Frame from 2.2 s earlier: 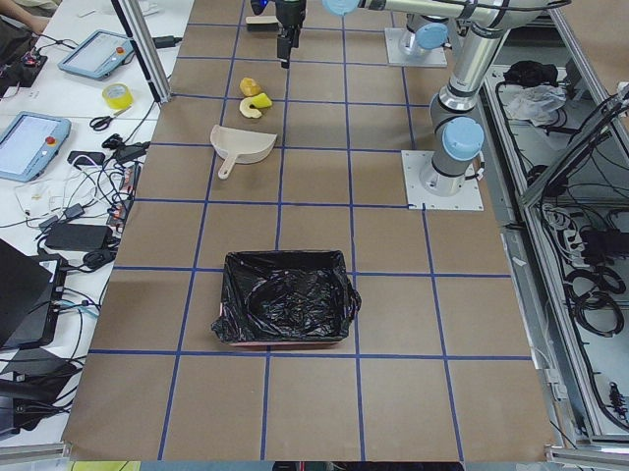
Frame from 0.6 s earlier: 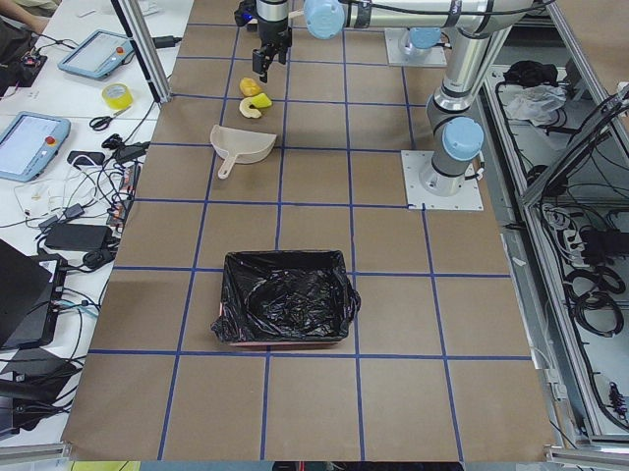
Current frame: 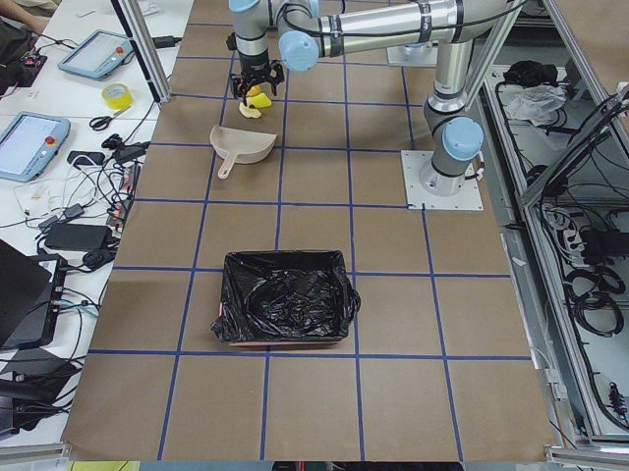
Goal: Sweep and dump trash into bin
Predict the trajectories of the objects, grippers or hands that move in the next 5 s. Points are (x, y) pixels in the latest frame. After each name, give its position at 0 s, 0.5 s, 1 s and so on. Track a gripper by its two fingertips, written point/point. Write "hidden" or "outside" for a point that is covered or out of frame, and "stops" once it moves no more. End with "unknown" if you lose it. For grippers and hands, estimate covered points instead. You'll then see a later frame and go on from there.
beige brush with black bristles: hidden hidden hidden (269, 21) (269, 20) (268, 20) (261, 23) (257, 43) (258, 59) (259, 72) hidden
robot's left gripper: (247, 105)/(273, 96) (234, 131)/(263, 129) (228, 139)/(255, 139) (223, 143)/(250, 145) (216, 156)/(243, 158) (216, 165)/(243, 165) (218, 167)/(243, 167) (224, 169)/(240, 169) stops
robot's right gripper: outside (296, 12)/(292, 1) (297, 19)/(295, 9) (297, 22)/(295, 12) (297, 20)/(296, 15) (297, 17)/(296, 14) (290, 21)/(290, 18) (287, 44)/(287, 40) (288, 65)/(289, 61) (290, 74)/(291, 70) (293, 81)/(294, 76)

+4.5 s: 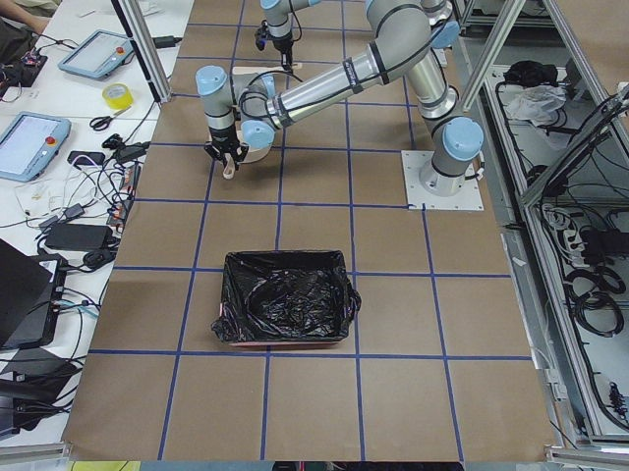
beige brush with black bristles: (259, 72) hidden hidden hidden hidden hidden hidden (260, 130) (263, 127) (265, 124) (268, 122)
pale toy croissant: hidden hidden hidden hidden (244, 126) (243, 130) (243, 136) (242, 142) stops
robot's right gripper: (290, 74)/(291, 69) (293, 80)/(294, 76) (296, 87)/(297, 83) (297, 92)/(298, 88) (293, 100)/(294, 96) (289, 108)/(290, 104) (287, 118)/(288, 114) (286, 132)/(287, 128) (286, 135)/(287, 131) (292, 126)/(293, 122) (294, 125)/(295, 121)

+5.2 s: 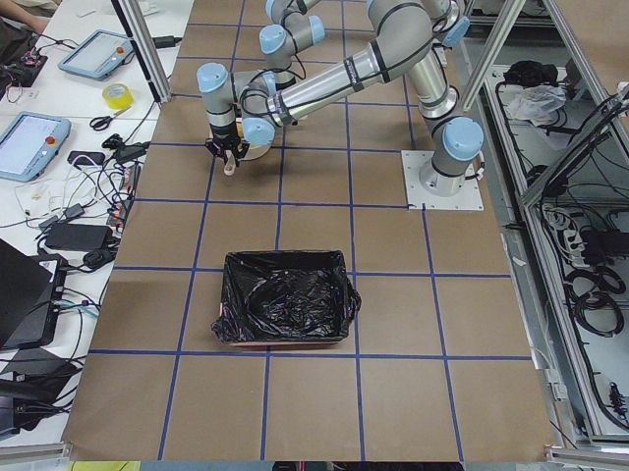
beige dustpan: (243, 141) (241, 140) (238, 138) (235, 136) (239, 142) (246, 151) (258, 173) (272, 201) (286, 244) (300, 288) (297, 304)
beige brush with black bristles: (268, 121) hidden hidden (242, 52) (248, 37) (256, 13) (260, 16) (263, 18) (266, 19) stops
yellow sponge piece: (254, 140) hidden hidden (243, 135) (247, 142) (254, 153) (267, 174) (279, 203) (291, 247) (302, 291) (292, 308)
robot's left gripper: (228, 165)/(237, 165) (228, 165)/(238, 165) (228, 164)/(238, 164) (226, 165)/(235, 165) (226, 165)/(236, 166) (236, 187)/(246, 188) (244, 207)/(256, 208) (255, 238)/(268, 241) (265, 275)/(278, 280) (264, 317)/(276, 324) (249, 340)/(260, 348)
robot's right gripper: (294, 125)/(295, 120) (294, 117)/(294, 112) (290, 107)/(290, 102) (276, 70)/(277, 66) (276, 31)/(277, 26) (285, 12)/(285, 9) (289, 14)/(289, 11) (291, 17)/(291, 14) (293, 20)/(294, 17) stops

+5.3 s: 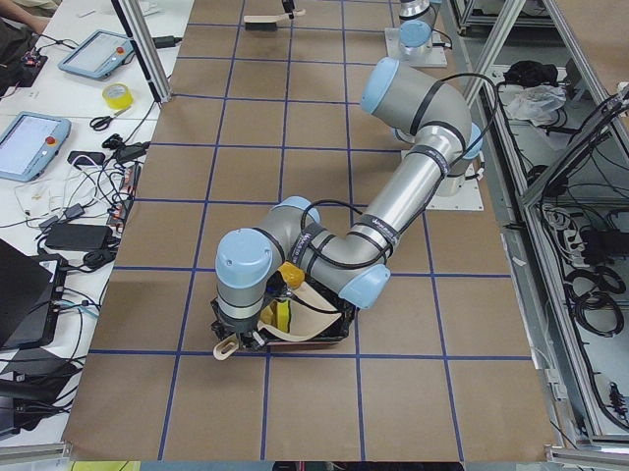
beige dustpan: (293, 310) (292, 311) (291, 312) (291, 313) (292, 311) (294, 309) (296, 306) (299, 303) (302, 297) (300, 280) (276, 226)
orange-brown toy potato: (291, 274) (293, 275) (294, 277) (297, 278) (304, 277) (311, 276) (314, 276) (316, 276) (316, 276) hidden hidden
yellow sponge piece: (282, 314) (282, 313) (283, 313) (284, 311) (289, 305) (293, 299) (304, 296) (316, 295) hidden (314, 308) (314, 308)
pale toy croissant: (269, 309) (271, 306) (273, 303) (276, 300) (283, 293) (291, 287) (296, 283) (300, 282) hidden hidden hidden
robot's left gripper: (233, 337)/(243, 347) (224, 334)/(232, 345) (226, 327)/(234, 338) (230, 321)/(238, 331) (237, 313)/(245, 324) (238, 304)/(246, 314) (246, 293)/(254, 303) (253, 285)/(262, 295) (256, 281)/(265, 290) (251, 274)/(260, 284) (229, 239)/(240, 248)
robot's right gripper: (291, 19)/(292, 11) outside outside outside outside outside outside stops

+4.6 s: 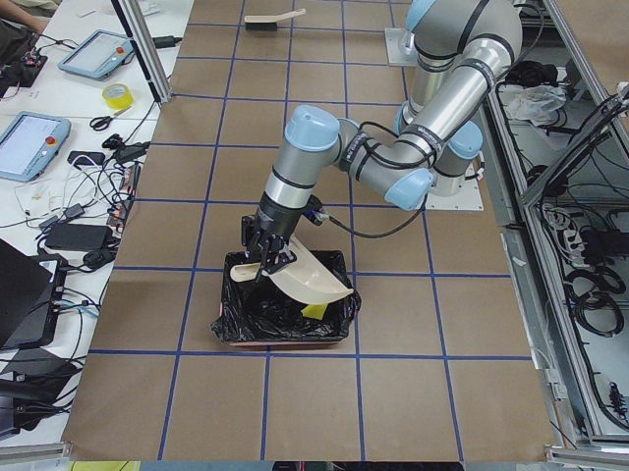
beige dustpan: (299, 273) (271, 215) (250, 173) (246, 161) (243, 150) (240, 142) (242, 145) stops
robot's left gripper: (248, 270)/(257, 280) (224, 229)/(234, 238) (209, 182)/(220, 188) (214, 164)/(224, 166) (219, 166)/(229, 167) (223, 169)/(232, 170) (225, 169)/(235, 169) (227, 167)/(236, 167) (228, 168)/(240, 169) (222, 152)/(243, 153) (221, 120)/(244, 120)

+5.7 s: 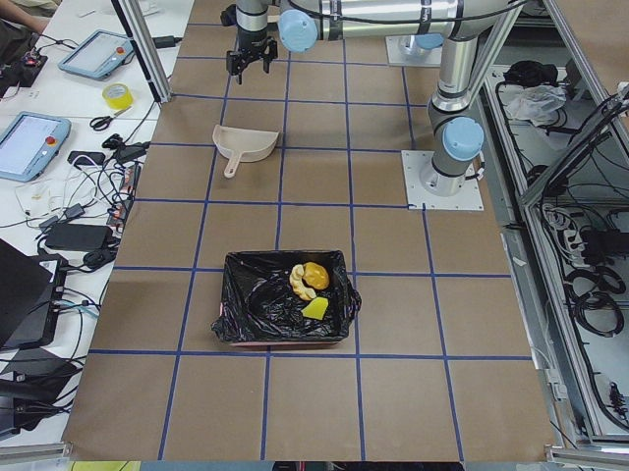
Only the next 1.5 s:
robot's left gripper: (240, 83)/(264, 73) (281, 76)/(295, 57) (297, 77)/(303, 56) (300, 81)/(305, 60)

